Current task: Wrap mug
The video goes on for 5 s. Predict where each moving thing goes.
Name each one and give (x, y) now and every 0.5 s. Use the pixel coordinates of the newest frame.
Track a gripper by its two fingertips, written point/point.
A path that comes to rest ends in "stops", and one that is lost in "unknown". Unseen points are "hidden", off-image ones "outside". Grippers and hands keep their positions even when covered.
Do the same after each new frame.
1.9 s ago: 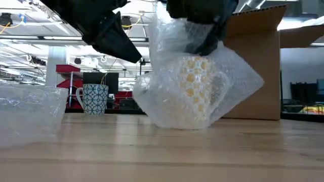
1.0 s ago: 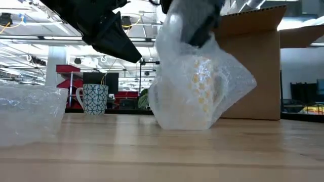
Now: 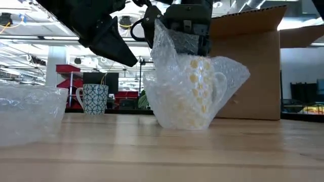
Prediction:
white mug with yellow dots: (192, 92) (189, 92) (187, 92) (184, 92) (181, 92) (178, 92) (177, 92) stops
clear bubble wrap sheet: (188, 82) (183, 77) (182, 84) (180, 84) (177, 84) (173, 83) (171, 74) (172, 73) (173, 77) (168, 81) (165, 80)
left gripper: (132, 66)/(137, 62) (133, 65)/(138, 60) (128, 68)/(133, 64) (121, 69)/(125, 65) (117, 63)/(120, 59) (113, 51)/(116, 47) (114, 32)/(119, 29) (128, 35)/(135, 32) (151, 53)/(158, 51) (130, 61)/(134, 57) (95, 62)/(99, 58)
right gripper: (186, 83)/(194, 83) (180, 58)/(185, 58) (183, 80)/(190, 81) (179, 86)/(187, 86) (176, 87)/(184, 88) (172, 84)/(180, 85) (164, 58)/(169, 58) (163, 40)/(169, 41) (169, 29)/(174, 29) (170, 68)/(177, 68) (169, 83)/(176, 83)

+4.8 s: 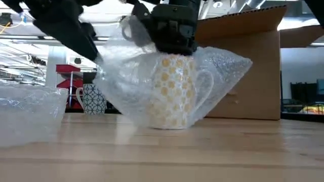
white mug with yellow dots: (175, 91) (175, 91) (176, 91) (176, 92) (175, 92) (174, 92) (173, 92) (171, 92) (169, 93) (169, 93) (164, 93)
clear bubble wrap sheet: (166, 80) (164, 81) (163, 83) (162, 84) (169, 82) (176, 79) (174, 80) (167, 84) (170, 85) (176, 85) (173, 84)
left gripper: (98, 64)/(102, 60) (90, 58)/(95, 54) (83, 53)/(87, 49) (75, 47)/(79, 43) (98, 55)/(103, 51) (121, 63)/(126, 59) (113, 75)/(118, 71) (84, 89)/(88, 85) (73, 89)/(77, 85) (68, 86)/(71, 82) (91, 54)/(94, 50)
right gripper: (170, 82)/(177, 83) (168, 83)/(175, 84) (166, 84)/(173, 85) (165, 85)/(172, 86) outside outside outside (162, 89)/(169, 89) (161, 73)/(168, 74) (160, 53)/(166, 54) (156, 65)/(162, 66)

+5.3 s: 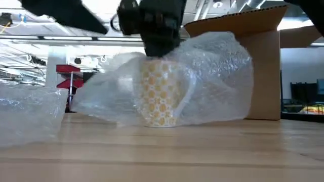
white mug with yellow dots: (162, 93) (155, 92) (153, 92) stops
clear bubble wrap sheet: (172, 83) (165, 82) (166, 82) (161, 84) (169, 88) (172, 87) (172, 87) (172, 89) (173, 88) (175, 88) (176, 89)
left gripper: (105, 34)/(108, 30) (127, 48)/(131, 44) (134, 59)/(138, 55) (130, 57)/(134, 52) (123, 54)/(127, 49) (122, 53)/(125, 49) (108, 54)/(111, 50) (89, 50)/(92, 47) stops
right gripper: (153, 73)/(159, 73) (142, 56)/(148, 57) (149, 41)/(154, 41) (156, 60)/(162, 60) (150, 75)/(156, 75) (145, 59)/(150, 59) (146, 66)/(151, 67) (143, 75)/(149, 76) (143, 48)/(148, 49) (142, 72)/(148, 73) (143, 62)/(148, 62)

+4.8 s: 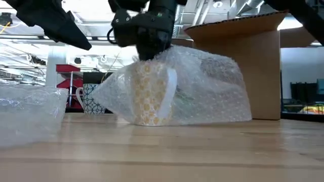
clear bubble wrap sheet: (176, 89) (176, 88) (175, 90) (176, 90) (176, 90) (177, 91) (166, 91) (163, 90) (163, 90) (163, 90) (158, 88)
left gripper: (89, 50)/(92, 47) (89, 50)/(92, 47) (88, 53)/(91, 49) (88, 53)/(91, 49) (88, 53)/(92, 49) (89, 53)/(92, 49) (89, 53)/(92, 49) (89, 57)/(92, 53) (99, 61)/(102, 57) (109, 63)/(112, 58) (116, 72)/(121, 66)
right gripper: (143, 79)/(149, 80) (143, 35)/(147, 36) (145, 64)/(151, 64) (148, 73)/(154, 73) (143, 56)/(148, 56) (145, 72)/(151, 73) (161, 34)/(166, 35) (226, 62)/(231, 63) (265, 97)/(272, 99) (240, 122)/(245, 125) (212, 109)/(217, 113)

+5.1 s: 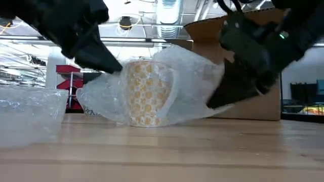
white mug with yellow dots: (149, 93) (148, 92) (151, 92) (154, 92) (157, 93) (155, 93) (153, 93) (151, 93) (150, 92) (146, 91) (144, 91)
clear bubble wrap sheet: (157, 88) (157, 82) (158, 82) (158, 82) (159, 82) (158, 83) (158, 84) (158, 85) (161, 85) (162, 83) (165, 82)
left gripper: (117, 74)/(123, 68) (118, 86)/(123, 78) (129, 75)/(144, 61) (139, 63)/(165, 44) (150, 52)/(186, 27) (150, 59)/(176, 42) (149, 66)/(165, 57) (149, 72)/(156, 70) (144, 75)/(151, 74) (138, 72)/(145, 70) (131, 56)/(138, 54)
right gripper: (207, 105)/(212, 109) (190, 66)/(194, 70) (194, 64)/(198, 68) (198, 62)/(202, 65) (201, 60)/(206, 63) (197, 61)/(201, 65) (192, 62)/(196, 66) (186, 52)/(190, 57) (172, 16)/(175, 20) (155, 46)/(160, 48) (155, 62)/(161, 64)

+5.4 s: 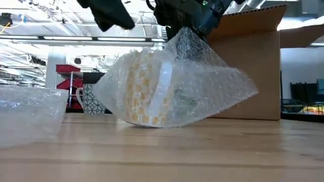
left gripper: (129, 29)/(135, 25) (124, 60)/(128, 56) (102, 54)/(106, 51) (91, 46)/(94, 43) (87, 43)/(90, 40) (86, 42)/(89, 38) (86, 41)/(89, 38) (85, 42)/(88, 39) (84, 47)/(88, 44) (82, 66)/(85, 63) (92, 85)/(95, 81)
right gripper: (159, 64)/(165, 66) (145, 40)/(150, 43) (138, 66)/(144, 68) (141, 50)/(146, 51) (138, 64)/(144, 65) (138, 65)/(145, 66) (139, 54)/(145, 55) (140, 71)/(146, 72) (179, 27)/(184, 28) (262, 69)/(273, 68) (247, 93)/(256, 95)

